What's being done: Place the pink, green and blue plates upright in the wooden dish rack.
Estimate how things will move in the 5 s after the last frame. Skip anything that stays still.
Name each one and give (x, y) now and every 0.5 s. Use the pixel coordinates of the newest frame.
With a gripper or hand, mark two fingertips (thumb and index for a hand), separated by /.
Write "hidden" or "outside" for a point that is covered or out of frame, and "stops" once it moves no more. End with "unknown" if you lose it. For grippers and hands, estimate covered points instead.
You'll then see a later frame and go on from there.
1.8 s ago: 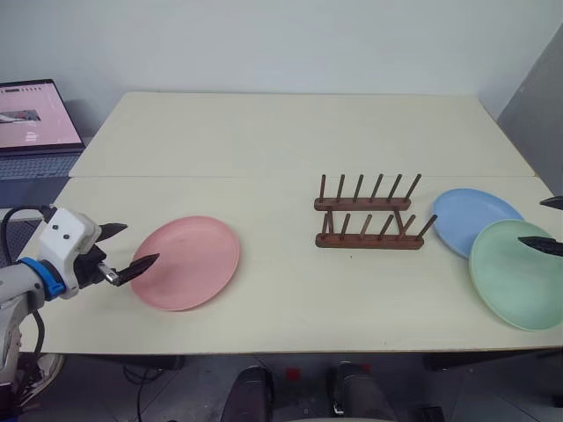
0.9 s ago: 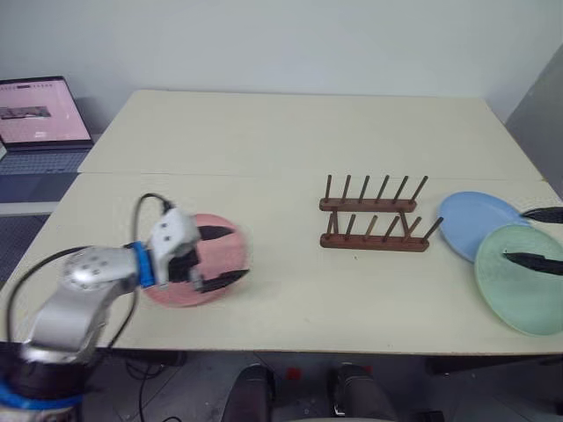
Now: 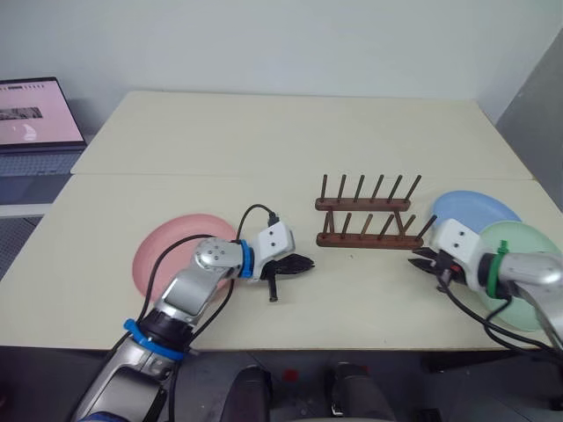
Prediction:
pink plate: (186, 263) (186, 263) (186, 263) (186, 263) (186, 262) (186, 260) (191, 250) (210, 215) (240, 170) (254, 145) (258, 146)
wooden dish rack: (369, 216) (366, 211) (365, 206) stops
left gripper: (313, 261)/(315, 266) (323, 245)/(326, 249) (323, 235)/(326, 240) (298, 230)/(303, 238) (239, 225)/(247, 240) (186, 250)/(189, 261) (160, 255)/(159, 264) (170, 215)/(171, 228) (195, 170)/(199, 184) (207, 145)/(211, 158) (209, 139)/(207, 155)
right gripper: (412, 251)/(407, 259) (401, 241)/(398, 245) (398, 235)/(394, 239) (395, 231)/(389, 238) (382, 217)/(377, 245) (362, 207)/(364, 251) (344, 200)/(351, 254) (325, 191)/(330, 247) (296, 174)/(301, 225) (282, 173)/(287, 197) (283, 180)/(289, 186)

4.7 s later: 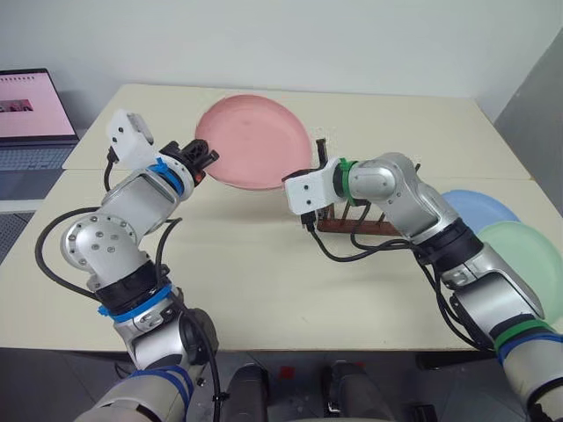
pink plate: (253, 142) (291, 130) (374, 91) (442, 127) (439, 155) (429, 174) (431, 178) (425, 177) stops
green plate: (523, 275) (523, 275) (523, 275) (523, 275) (523, 275) (523, 275) (523, 275) (524, 274) (526, 271) (537, 225) (530, 48)
left gripper: (205, 141)/(209, 155) (226, 146)/(229, 165) (267, 163)/(285, 191) (318, 188)/(324, 229) (324, 197)/(327, 238) (326, 197)/(331, 238) (341, 224)/(340, 267) (353, 249)/(346, 293) (353, 245)/(346, 288) (340, 232)/(337, 273) (308, 201)/(314, 237)
right gripper: (281, 179)/(288, 186) (315, 167)/(316, 174) (393, 135)/(383, 144) (451, 152)/(441, 156) (449, 171)/(440, 174) (455, 162)/(437, 168) (504, 203)/(470, 221) (498, 262)/(466, 282) (485, 265)/(471, 277) (493, 225)/(482, 233) (512, 51)/(486, 57)

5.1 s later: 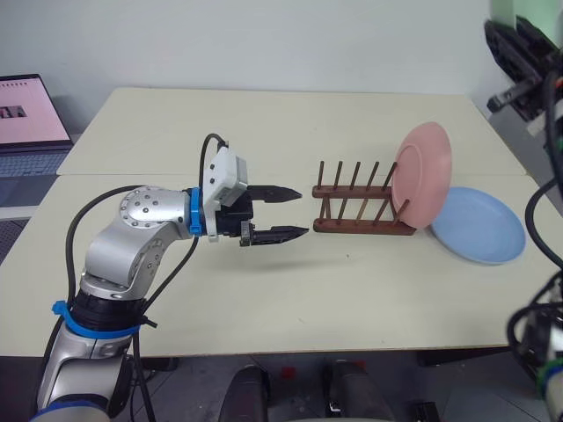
green plate: (529, 13) (459, 68) (401, 122) (385, 149) (382, 166) (381, 173) stops
blue plate: (478, 225) (478, 225) (478, 225) (478, 225) (478, 225) (478, 225) (478, 225) (478, 225) (479, 223) (460, 182) (409, 85)
left gripper: (302, 195)/(310, 229) (295, 197)/(302, 231) (290, 200)/(297, 235) (286, 192)/(294, 233) (284, 187)/(293, 235) (287, 190)/(295, 241) (298, 204)/(299, 257) (309, 214)/(307, 270) (314, 216)/(313, 274) (298, 212)/(300, 267) (260, 203)/(268, 253)
right gripper: (515, 17)/(486, 22) (460, 51)/(436, 52) (415, 105)/(402, 105) (400, 127)/(389, 127) (394, 138)/(383, 138) (412, 155)/(394, 163) (461, 192)/(436, 222) (474, 219)/(450, 250) (461, 232)/(446, 249) (449, 195)/(436, 204) (420, 97)/(395, 105)
human hand: outside outside (19, 179)/(13, 172) (21, 176)/(11, 172) (20, 182)/(6, 182) (23, 180)/(6, 180) (30, 168)/(14, 165) (14, 172)/(3, 172) (14, 184)/(3, 185) stops

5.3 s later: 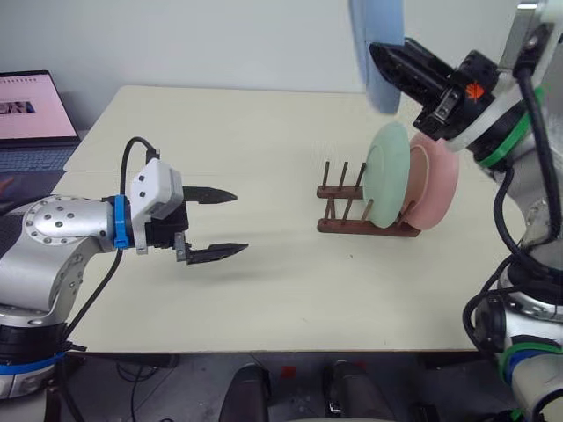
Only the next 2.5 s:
blue plate: (377, 26) (352, 104) (342, 134) (338, 154) (333, 172) (330, 172)
left gripper: (238, 198)/(249, 245) (238, 195)/(247, 243) (241, 187)/(250, 236) (244, 181)/(253, 231) (243, 178)/(253, 229) (196, 200)/(213, 242)
right gripper: (402, 39)/(369, 46) (370, 109)/(353, 109) (355, 134)/(342, 133) (349, 146)/(336, 145) (368, 112)/(336, 117) (469, 140)/(445, 190)
human hand: (12, 179)/(2, 183) (12, 181)/(2, 184) (15, 176)/(3, 175) (28, 170)/(15, 165) (45, 170)/(34, 163) (42, 182)/(32, 175)

